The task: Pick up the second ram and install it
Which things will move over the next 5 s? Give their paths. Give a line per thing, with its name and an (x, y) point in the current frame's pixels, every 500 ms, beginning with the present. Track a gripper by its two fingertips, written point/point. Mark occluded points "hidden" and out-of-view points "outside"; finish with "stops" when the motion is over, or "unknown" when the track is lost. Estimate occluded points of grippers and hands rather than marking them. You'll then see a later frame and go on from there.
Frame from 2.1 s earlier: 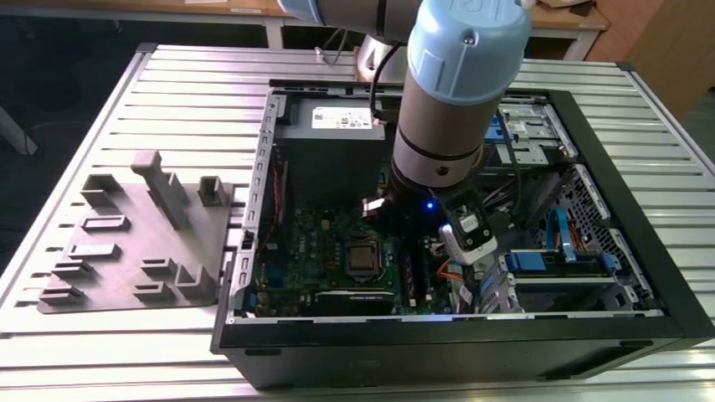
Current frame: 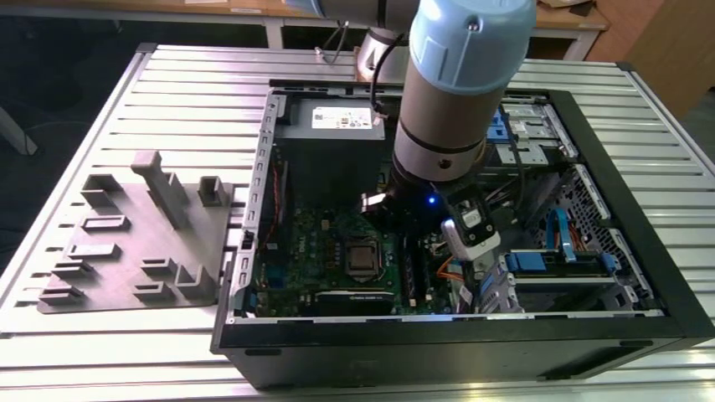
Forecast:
gripper: (414, 247)/(404, 247) (415, 244)/(405, 244) (412, 244)/(407, 244) (410, 244)/(410, 244) (410, 243)/(410, 243) (410, 243)/(410, 243) (410, 242)/(410, 242) (409, 238)/(409, 238) (408, 233)/(408, 233) (408, 228)/(408, 228) (407, 222)/(407, 222)

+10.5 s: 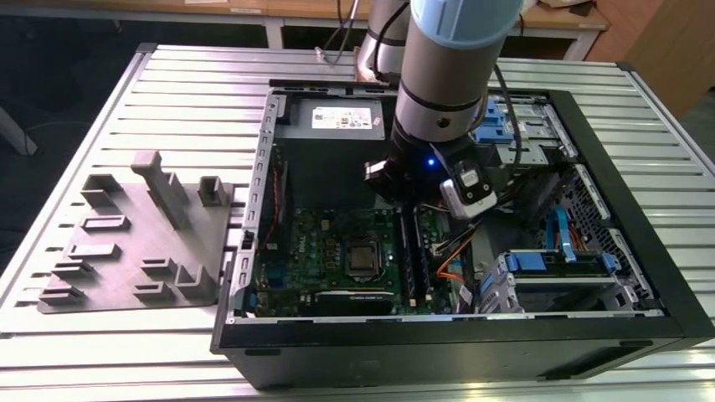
gripper: (409, 216)/(409, 216) (409, 214)/(409, 214) (409, 215)/(409, 215) (410, 221)/(410, 221) (412, 231)/(412, 231) (414, 243)/(414, 243) (415, 255)/(415, 255) (417, 264)/(417, 264) (418, 269)/(418, 269) (418, 274)/(418, 274) (418, 278)/(418, 278)

